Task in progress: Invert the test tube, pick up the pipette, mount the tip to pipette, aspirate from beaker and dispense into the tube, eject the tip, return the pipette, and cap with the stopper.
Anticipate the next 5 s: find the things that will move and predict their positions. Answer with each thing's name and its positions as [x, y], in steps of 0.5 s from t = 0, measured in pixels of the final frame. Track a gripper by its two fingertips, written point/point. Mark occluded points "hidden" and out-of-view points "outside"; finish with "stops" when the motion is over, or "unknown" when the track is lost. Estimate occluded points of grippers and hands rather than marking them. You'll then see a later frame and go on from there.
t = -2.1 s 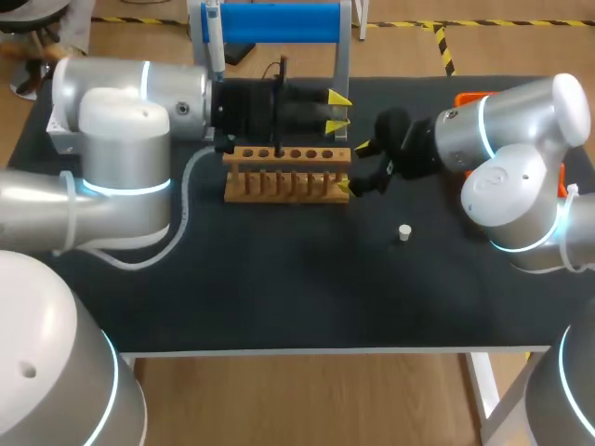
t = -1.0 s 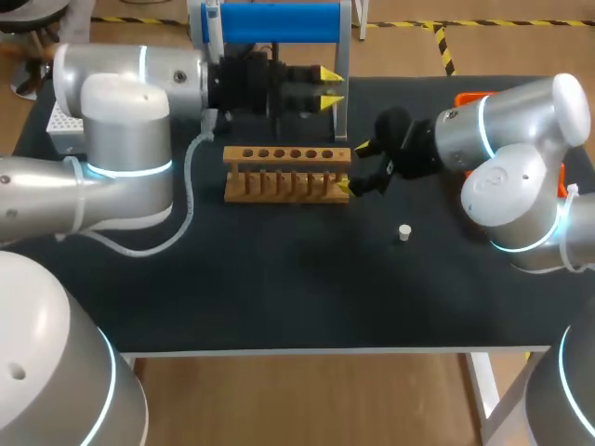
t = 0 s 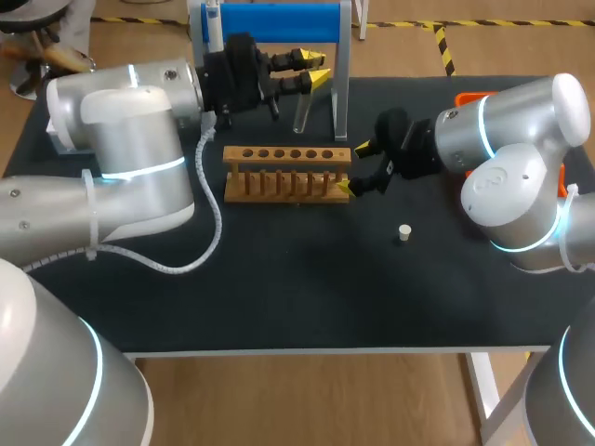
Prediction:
clear glass test tube: [305, 95] [303, 89] [302, 83] [301, 92] [301, 104] [299, 110] [300, 114] [301, 116] stops
robot's left gripper: [326, 60]/[330, 69] [326, 58]/[330, 67] [316, 46]/[319, 54] [311, 57]/[314, 64] [314, 67]/[317, 74] [313, 73]/[315, 80] [316, 80]/[318, 87] [316, 82]/[318, 89] [313, 74]/[315, 81] [314, 81]/[317, 88] [312, 86]/[314, 93]

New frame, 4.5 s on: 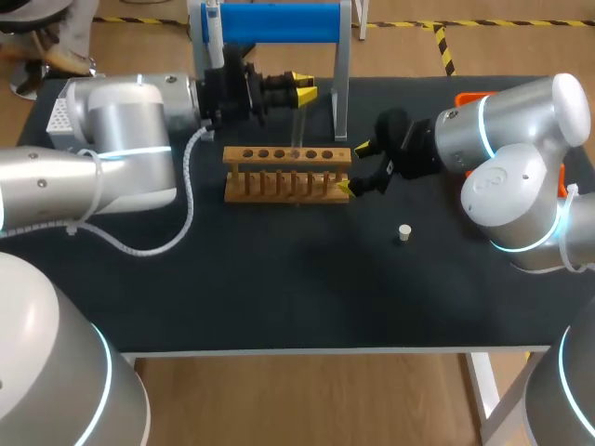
clear glass test tube: [298, 116] [297, 119] [296, 122] [296, 122] [296, 124] [296, 127] [295, 130] [295, 134] [295, 139] [295, 143] [297, 145]
robot's left gripper: [314, 81]/[317, 88] [312, 86]/[314, 93] [310, 91]/[312, 99] [310, 94]/[312, 101] [311, 97]/[313, 104] [311, 98]/[313, 105] [308, 102]/[310, 109] [308, 107]/[310, 114] [308, 110]/[311, 117] [308, 113]/[310, 120] [307, 113]/[312, 126]

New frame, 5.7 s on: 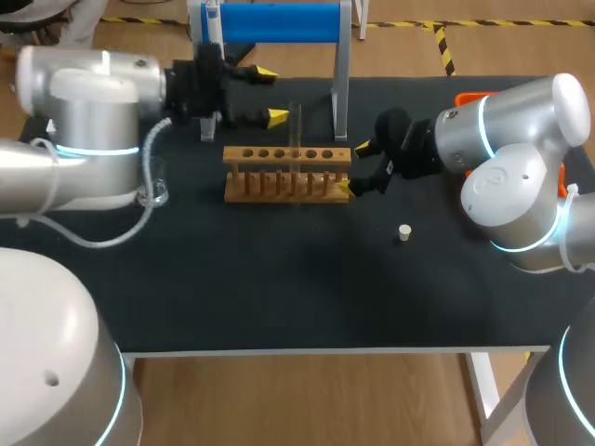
robot's left gripper: [276, 79]/[286, 111] [223, 70]/[240, 104] [216, 72]/[234, 106] [149, 73]/[175, 100] [77, 93]/[113, 110] [55, 103]/[96, 116] [57, 103]/[98, 116] [51, 104]/[92, 115] [52, 106]/[94, 112] [67, 98]/[103, 104] [75, 97]/[100, 100]

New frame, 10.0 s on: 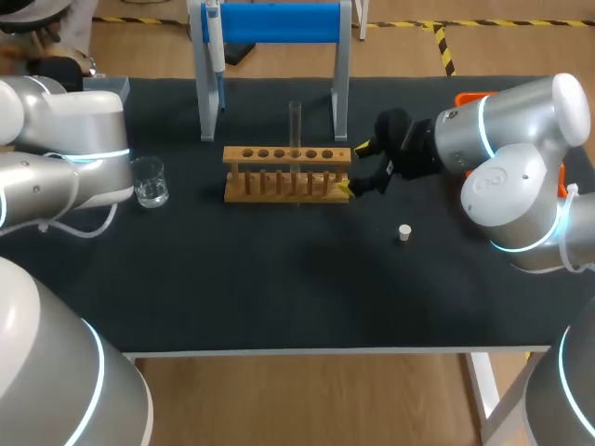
robot's left gripper: [82, 99]/[95, 100] [83, 100]/[94, 101] [85, 101]/[92, 101] [87, 101]/[90, 101] [86, 98]/[89, 98] [84, 89]/[87, 89] [80, 78]/[83, 78] [84, 60]/[87, 60] [108, 49]/[111, 51] [90, 52]/[93, 54] [113, 53]/[115, 56]

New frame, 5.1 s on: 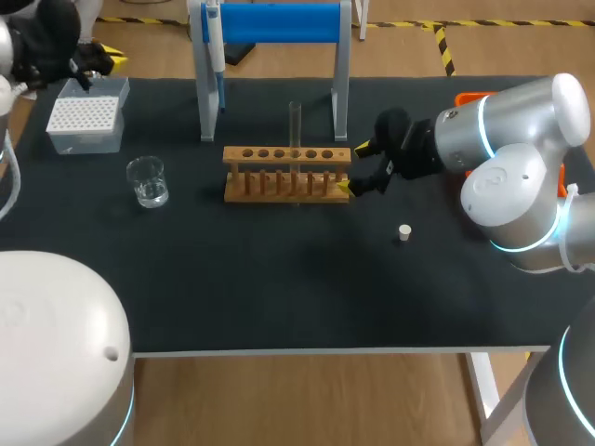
translucent blue pipette tip: [120, 78] [141, 89] [163, 99] [192, 110] [232, 118] [273, 127] [298, 131] [313, 131] [319, 131] stops
robot's left gripper: [123, 58]/[125, 60] [162, 78]/[163, 80] [182, 89]/[183, 92] [188, 93]/[189, 96] [239, 98]/[240, 101] [287, 113]/[288, 116] [315, 115]/[316, 118] [329, 115]/[330, 118] stops
robot's right gripper: [338, 187]/[353, 156] [338, 187]/[353, 156] [338, 187]/[353, 156] [338, 187]/[353, 156] [338, 187]/[353, 156] [338, 187]/[353, 156] [338, 187]/[353, 156] [338, 187]/[353, 156] [338, 186]/[353, 156] [354, 185]/[366, 153] [378, 185]/[382, 152]

